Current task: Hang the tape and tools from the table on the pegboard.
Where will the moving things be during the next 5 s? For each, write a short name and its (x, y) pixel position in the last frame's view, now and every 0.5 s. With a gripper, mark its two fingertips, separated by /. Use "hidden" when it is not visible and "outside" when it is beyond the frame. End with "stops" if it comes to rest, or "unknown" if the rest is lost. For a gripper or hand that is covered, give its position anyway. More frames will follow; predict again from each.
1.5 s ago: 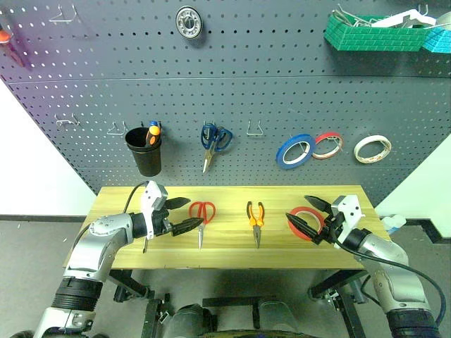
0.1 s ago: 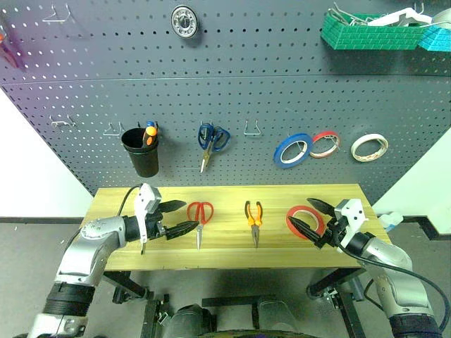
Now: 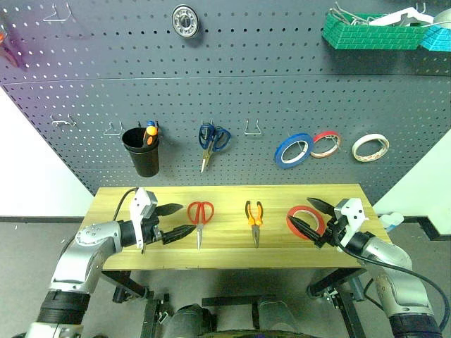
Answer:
left gripper: (183, 206)/(197, 226) (171, 211)/(183, 234) (159, 217)/(169, 243) (150, 218)/(159, 245) (151, 209)/(163, 237) (140, 226)/(150, 255) stops
right gripper: (288, 215)/(307, 198) (289, 217)/(308, 200) (290, 219)/(309, 202) (294, 229)/(311, 213) (295, 230)/(310, 214) (293, 237)/(306, 221) (296, 236)/(307, 222) (300, 235)/(308, 223) (300, 235)/(307, 226) (301, 235)/(306, 229) (298, 233)/(302, 228)

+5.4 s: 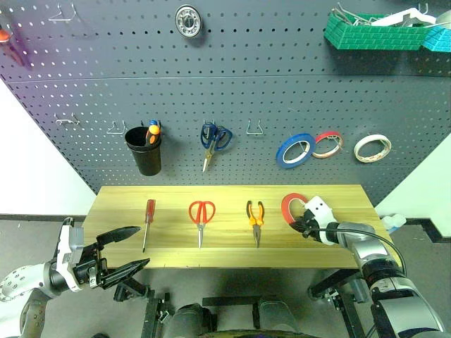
wide red tape roll: (297, 210) (310, 204) (337, 179) (338, 171) (338, 162) (339, 156) (336, 153) (333, 151) (338, 152) (340, 152) (342, 153)
left gripper: (141, 228)/(150, 259) (139, 225)/(147, 256) (170, 196)/(183, 223) (170, 202)/(182, 230) (169, 209)/(182, 237) (165, 219)/(177, 247) (162, 223)/(173, 251) (162, 222)/(173, 250) (164, 224)/(176, 254) stops
right gripper: (290, 225)/(295, 220) (300, 218)/(306, 213) (322, 192)/(330, 188) (321, 184)/(329, 180) (320, 176)/(328, 173) (319, 169)/(328, 167) (312, 181)/(333, 174) (290, 187)/(317, 181) (261, 203)/(283, 195) (252, 209)/(273, 203) (248, 212)/(269, 207)

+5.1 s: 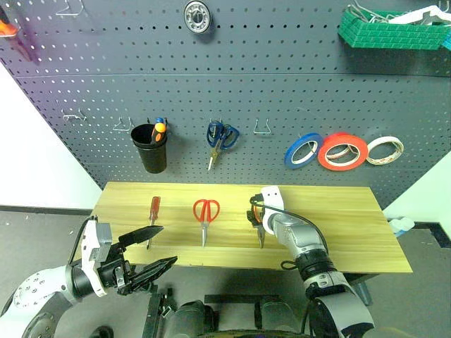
wide red tape roll: (342, 153) (349, 152) (352, 145) (355, 144) (355, 144) (357, 144) (357, 144) (355, 143) (355, 144) (348, 148) (346, 149)
orange and black pliers: (261, 222) (263, 220) (262, 215) (263, 214) (263, 214) (261, 212) (261, 212) (259, 208) (252, 191) (254, 168) (256, 149)
red-handled scissors: (205, 218) (208, 215) (206, 210) (206, 208) (206, 208) (206, 208) (206, 208) (205, 208) (205, 208) (205, 212) (205, 213)
left gripper: (163, 227)/(178, 257) (161, 232)/(175, 264) (158, 234)/(173, 268) (149, 224)/(165, 257) (143, 212)/(160, 242) (147, 207)/(166, 238) (123, 237)/(137, 269) (123, 236)/(136, 269) (132, 231)/(144, 263) (135, 212)/(149, 240) (136, 216)/(149, 244)
right gripper: (247, 213)/(268, 208) (249, 215)/(271, 211) (252, 219)/(272, 215) (250, 215)/(270, 212) (250, 212)/(268, 209) (255, 211)/(266, 209) (254, 211)/(266, 208) (251, 208)/(264, 205) (243, 192)/(258, 188) (245, 172)/(262, 167) (246, 154)/(264, 149)

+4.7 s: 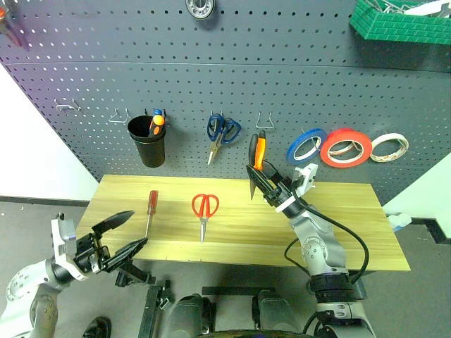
orange and black pliers: (256, 161) (257, 141) (260, 119) (269, 100) (276, 89) (276, 85) (272, 83) (270, 87) (267, 101) (272, 110) (275, 111)
left gripper: (135, 212)/(148, 239) (136, 219)/(150, 248) (137, 225)/(151, 254) (144, 214)/(160, 244) (150, 203)/(167, 231) (141, 215)/(156, 243) (136, 222)/(151, 251) (132, 222)/(148, 253) (137, 215)/(156, 247) (142, 208)/(162, 240) (146, 205)/(166, 238)
right gripper: (246, 165)/(264, 161) (246, 146)/(264, 141) (249, 125)/(268, 121) (257, 104)/(278, 102) (263, 91)/(284, 90) (262, 87)/(284, 86) (259, 85)/(282, 85) (257, 89)/(280, 88) (256, 104)/(278, 101) (257, 112)/(285, 108) (257, 104)/(291, 98)

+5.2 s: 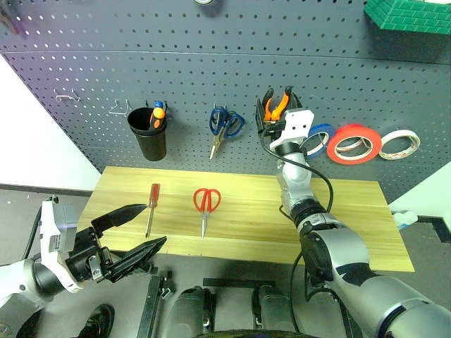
wide red tape roll: (354, 146) (356, 145) (356, 145) (352, 146) (351, 151) (357, 154) (351, 151) (342, 146) (342, 145) (344, 144) (349, 142)
orange and black pliers: (275, 111) (274, 110) (272, 111) (272, 113) (273, 116) (280, 117) (274, 116) (264, 114) (264, 113) (265, 111) (268, 107)
left gripper: (147, 205)/(167, 237) (137, 212)/(154, 243) (138, 213)/(154, 244) (138, 194)/(157, 224) (138, 194)/(159, 223) (151, 197)/(175, 211) (181, 202)/(203, 212) (187, 206)/(210, 212) (187, 209)/(208, 215) (189, 213)/(210, 218) (188, 213)/(209, 218)
right gripper: (258, 98)/(292, 92) (267, 74)/(307, 67) (280, 51)/(327, 43) (249, 118)/(283, 101) (222, 167)/(245, 146) (253, 198)/(265, 171) (300, 228)/(312, 202) (336, 254)/(346, 226) (343, 289)/(347, 257) (353, 286)/(350, 245) (349, 262)/(346, 223)

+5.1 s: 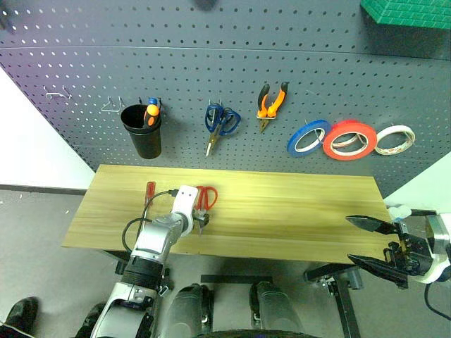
wide red tape roll: (350, 141) (354, 134) (356, 134) (356, 134) (356, 134) (357, 134) (355, 134) (351, 135) (349, 137) (347, 140) (347, 140)
orange and black pliers: (269, 106) (271, 99) (272, 97) (271, 97) (272, 97) (273, 97) (271, 98) (269, 100) (269, 104) (268, 107) (268, 107)
red-handled scissors: (204, 205) (202, 201) (202, 201) (201, 201) (203, 202) (208, 190) (208, 179) (209, 167) (208, 153) (206, 142) (214, 139)
left gripper: (188, 213)/(209, 218) (191, 210)/(211, 215) (195, 208)/(206, 211) (197, 209)/(202, 211) (198, 210)/(203, 212) (201, 199)/(206, 201) (199, 186)/(206, 190) (198, 172)/(207, 178) (196, 159)/(205, 166) (195, 147)/(205, 155) (204, 145)/(213, 151)
right gripper: (347, 256)/(345, 218) (323, 251)/(326, 213) (338, 261)/(341, 220) (357, 256)/(358, 218) (367, 264)/(363, 226) (358, 261)/(354, 222) (360, 250)/(357, 213) (352, 236)/(352, 201) (347, 226)/(347, 195) (342, 220)/(343, 192) (340, 225)/(343, 196)

